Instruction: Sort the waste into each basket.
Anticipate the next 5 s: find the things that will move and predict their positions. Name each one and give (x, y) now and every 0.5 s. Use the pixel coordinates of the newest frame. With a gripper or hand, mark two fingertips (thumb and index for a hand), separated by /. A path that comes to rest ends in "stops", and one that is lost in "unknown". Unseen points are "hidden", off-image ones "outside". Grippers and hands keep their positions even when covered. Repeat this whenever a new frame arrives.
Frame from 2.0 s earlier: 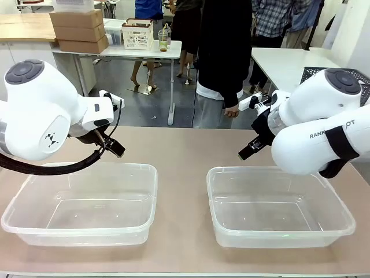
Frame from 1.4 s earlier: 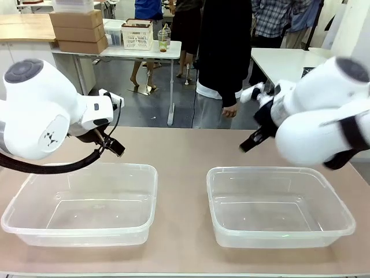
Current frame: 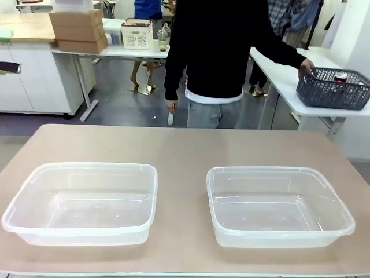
dark gray perforated basket: (334, 89) (311, 118) (304, 139) (309, 144) (308, 143) stops
crushed red can: (340, 83) (314, 112) (307, 137) (312, 142) (309, 140) (308, 137) (310, 129) (310, 127) (308, 128) (309, 131) hidden
crushed red can: hidden (295, 120) (296, 130) (301, 136) (300, 135) (300, 135) (299, 135) (298, 136) (297, 136) hidden hidden
crushed black and silver can: hidden (290, 127) (291, 139) (295, 144) (294, 141) (294, 140) (296, 128) (295, 124) (292, 125) (294, 125) (287, 123)
tall clear plastic bottle: hidden (310, 133) (313, 145) (317, 150) (314, 148) (314, 148) (311, 147) (310, 146) (312, 145) (315, 145) (310, 146)
hand on the left: (176, 109)/(173, 114) (173, 114)/(171, 118) (180, 120)/(177, 124) (204, 129)/(201, 134) (283, 84)/(280, 94) (301, 138)/(297, 147) (308, 123)/(300, 133) (310, 117)/(302, 126) (309, 115)/(303, 125) (311, 119)/(304, 127) (299, 130)/(291, 134)
hand on the right: (310, 72)/(309, 76) (309, 95)/(314, 98) (314, 115)/(322, 115) (323, 122)/(331, 122) outside outside (303, 114)/(313, 122) outside outside (312, 119)/(320, 123) (311, 125)/(321, 133)
robot's left gripper: (18, 41)/(25, 70) (27, 44)/(32, 73) (18, 44)/(24, 72) (26, 85)/(20, 102) outside (8, 138)/outside (44, 160)/(22, 160) (41, 166)/(14, 163) (29, 193)/outside (32, 201)/(30, 201) (31, 195)/(21, 195)
robot's right gripper: outside outside outside (344, 85)/(354, 49) (209, 162)/(188, 144) (213, 170)/(189, 153) (158, 175)/(121, 163) (170, 180)/(135, 168) (166, 206)/(134, 196) (159, 201)/(133, 196) (157, 205)/(142, 202)

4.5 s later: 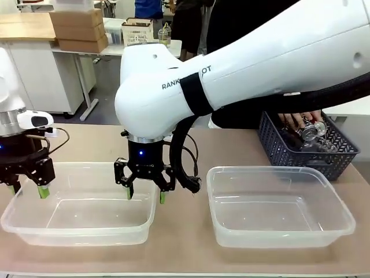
clear plastic tub: (84, 204) (83, 204) (83, 202) (87, 192) (94, 172) (138, 166) (162, 166) (182, 167) (201, 169) stops
crushed red can: (309, 131) hidden (313, 139) (312, 144) (311, 142) (307, 132) hidden hidden hidden hidden (262, 106)
tall clear plastic bottle: (315, 145) (310, 146) (310, 147) (306, 147) (305, 147) (305, 147) hidden hidden hidden hidden hidden
clear plastic cup: (305, 140) (306, 143) (304, 139) (294, 134) (295, 142) (296, 143) hidden hidden hidden hidden hidden
hand on the left: (311, 119)/(304, 127) (299, 130)/(291, 134) (304, 133)/(294, 141) (298, 119)/(289, 128) (306, 128)/(298, 134) (301, 128)/(297, 137) (296, 124)/(293, 134) (291, 119)/(288, 128) (286, 113)/(283, 123) (288, 111)/(284, 120) (267, 107)/(255, 119)
hand on the right: (312, 119)/(320, 123) (311, 125)/(321, 133) (304, 125)/(314, 134) (307, 124)/(319, 137) (305, 126)/(313, 134) (296, 116)/(308, 132) outside outside outside outside (286, 90)/(294, 103)
robot's left gripper: (32, 201)/(30, 201) (31, 195)/(21, 195) (28, 195)/(25, 195) (29, 183)/(27, 183) (34, 157)/(32, 158) (57, 149)/(55, 150) (131, 145)/(128, 146) (136, 152)/(133, 152) stops
robot's right gripper: (159, 201)/(133, 196) (157, 205)/(142, 202) (153, 203)/(150, 202) (168, 189)/(166, 189) (176, 177)/(174, 177) (199, 169)/(197, 169) (273, 176)/(271, 176) (274, 181)/(272, 180) (272, 176)/(270, 176) stops

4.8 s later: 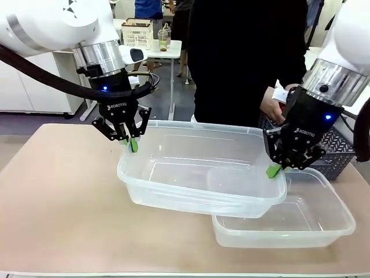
clear plastic tub: (201, 169) (201, 169) (201, 169) (201, 169) (201, 169) (201, 169) (201, 169) (201, 169) (201, 169) (200, 162) (198, 155)
crushed red can: (287, 107) (223, 105) (216, 166) (197, 181) (196, 182) (197, 182) (197, 182) (196, 182) (195, 182) (195, 175) (194, 168)
crushed red can: hidden hidden (277, 90) (234, 83) (225, 151) (234, 189) (241, 192) (241, 192) (242, 192) (240, 184) (238, 176)
crushed black and silver can: hidden hidden hidden hidden hidden (266, 107) (220, 86) (214, 156) (227, 173) (226, 167) (225, 160)
hand on the left: (286, 110)/(284, 122) (237, 101)/(212, 115) (262, 78)/(260, 101) (235, 77)/(230, 105) (235, 105)/(216, 127) (248, 84)/(249, 103) (230, 74)/(222, 100) (214, 126)/(187, 145) (180, 111)/(178, 119) (164, 101)/(164, 118) (148, 92)/(149, 118)
hand on the right: (286, 90)/(294, 103) outside (269, 82)/(280, 93) (268, 108)/(281, 117) (268, 117)/(279, 125) (267, 107)/(279, 117) (275, 85)/(280, 104) (293, 86)/(298, 98) outside outside (257, 94)/(245, 121)
robot's left gripper: (136, 151)/(133, 152) (136, 151)/(133, 152) (136, 151)/(133, 152) (136, 151)/(133, 152) (136, 151)/(133, 152) (136, 151)/(133, 152) (136, 151)/(133, 152) (136, 151)/(133, 152) (136, 151)/(133, 152) (136, 151)/(133, 152) (135, 141)/(133, 141)
robot's right gripper: (273, 177)/(270, 177) (273, 177)/(270, 177) (273, 177)/(270, 176) (273, 177)/(270, 176) (273, 177)/(270, 176) (273, 177)/(271, 176) (273, 177)/(271, 176) (273, 177)/(271, 176) (273, 177)/(271, 176) (273, 177)/(271, 176) (268, 163)/(266, 163)

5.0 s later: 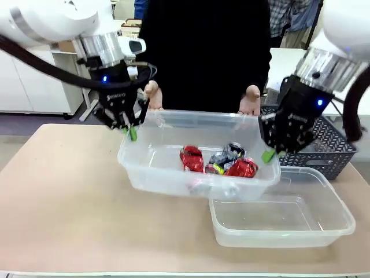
clear plastic tub: (198, 155) (195, 131) (196, 136) (196, 136) (197, 136) (198, 134) (197, 134) (197, 133) (197, 133) (196, 132) (158, 131)
crushed red can: (194, 168) (191, 144) (192, 148) (193, 148) (193, 148) (195, 147) (194, 147) (194, 147) (194, 147) (193, 145) (158, 136)
crushed red can: (238, 176) (229, 150) (229, 154) (230, 154) (230, 154) (231, 152) (230, 152) (229, 151) (228, 151) (228, 149) (176, 149)
crushed black and silver can: (225, 160) (217, 136) (218, 140) (218, 140) (219, 140) (220, 138) (219, 138) (218, 137) (217, 137) (216, 136) (172, 136)
hand on the left: (148, 92)/(149, 118) (141, 90)/(150, 123) (143, 93)/(150, 127) (143, 92)/(151, 127) (144, 92)/(151, 127) (148, 92)/(154, 127) (149, 92)/(154, 127) (148, 92)/(154, 127) (148, 92)/(154, 127) (148, 91)/(153, 127) outside
hand on the right: (257, 94)/(245, 121) (245, 94)/(234, 128) (242, 103)/(232, 133) (243, 103)/(233, 133) (243, 103)/(233, 133) (242, 102)/(234, 131) (240, 102)/(233, 130) (239, 102)/(232, 130) (239, 102)/(232, 130) (238, 101)/(231, 129) outside
robot's left gripper: (135, 141)/(133, 141) (140, 118)/(137, 118) (141, 121)/(139, 122) (141, 120)/(139, 120) (144, 119)/(136, 121) (156, 112)/(127, 119) (154, 115)/(124, 123) (154, 115)/(123, 123) (154, 115)/(123, 123) (154, 115)/(123, 123) (133, 143)/(92, 147)
robot's right gripper: (268, 163)/(266, 163) (253, 135)/(251, 134) (254, 141)/(252, 141) (253, 140)/(252, 139) (265, 140)/(244, 133) (270, 128)/(244, 116) (263, 124)/(240, 111) (262, 125)/(239, 113) (263, 125)/(239, 113) (263, 125)/(239, 113) (316, 135)/(293, 118)

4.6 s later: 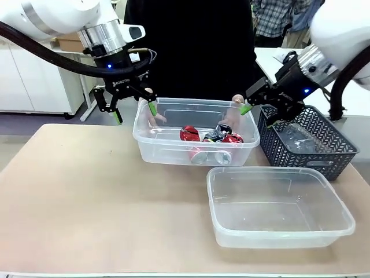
clear plastic tub: (196, 132) (149, 131) (102, 130) (62, 136) (60, 141) stops
clear plastic tub: (277, 207) (277, 207) (277, 207) (277, 207) (277, 207) (277, 207) (277, 207) (270, 206) (261, 202) (229, 180) (206, 164)
crushed red can: (193, 144) (149, 134) (105, 124) (72, 129) (69, 133) stops
crushed red can: (228, 149) (163, 149) (98, 148) (53, 153) (48, 158) stops
crushed black and silver can: (216, 136) (161, 136) (105, 136) (65, 143) (61, 148) stops
clear plastic cup: (297, 138) (297, 138) (297, 138) (297, 138) (297, 138) (297, 138) (301, 146) (301, 146) (301, 146) hidden hidden
hand on the left: (147, 90)/(153, 127) outside outside (75, 110)/(79, 118) outside outside (301, 105)/(294, 118) (297, 132)/(293, 146) (299, 136)/(296, 147) (292, 124)/(288, 132) (296, 134)/(290, 143)
hand on the right: (238, 100)/(231, 129) outside outside outside (212, 103)/(212, 112) (221, 92)/(220, 100) (304, 126)/(319, 137) (305, 121)/(314, 134) (292, 112)/(303, 131) (297, 117)/(302, 130) (308, 129)/(317, 136)
robot's left gripper: (153, 115)/(122, 123) (131, 155)/(88, 157) (156, 158)/(115, 162) (222, 185)/(185, 191) (221, 202)/(185, 204) (221, 207)/(198, 208) (218, 212)/(202, 212) (209, 218)/(207, 218) (201, 215)/(199, 215) (160, 198)/(158, 199) (125, 169)/(122, 169)
robot's right gripper: (266, 125)/(242, 112) (326, 132)/(303, 115) (340, 153)/(311, 144) outside/(342, 183) (358, 202)/(324, 198) (347, 219)/(316, 215) (343, 212)/(323, 209) (332, 208)/(326, 208) (326, 209)/(323, 208) (297, 174)/(294, 173) (265, 154)/(262, 153)

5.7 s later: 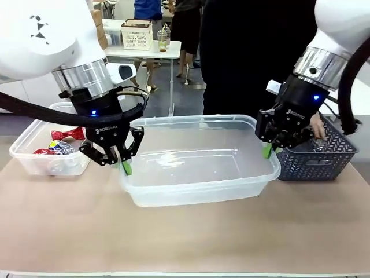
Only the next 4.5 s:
tall clear plastic bottle: (310, 141) (308, 141) (301, 137) (280, 118) (198, 103) (211, 153) (200, 170) stops
clear plastic cup: hidden hidden hidden hidden (299, 143) (290, 123) (251, 96) (219, 130) (221, 148) (221, 149)
clear bottle with blue cap: hidden hidden hidden (297, 148) (297, 148) (297, 148) (297, 148) (292, 140) (272, 98) (186, 103)
hand on the left: outside outside (305, 135)/(299, 146) (272, 105)/(263, 117) (207, 88)/(199, 99) (228, 134)/(217, 142) (221, 75)/(221, 89) (223, 112)/(215, 129) (225, 72)/(226, 89) (192, 107)/(182, 123)
hand on the right: (313, 133)/(323, 139) (313, 134)/(321, 142) (306, 129)/(315, 137) (278, 77)/(283, 90) (305, 141)/(318, 151) (289, 111)/(301, 118) (254, 79)/(268, 88) outside (259, 90)/(269, 103) (235, 90)/(235, 100)

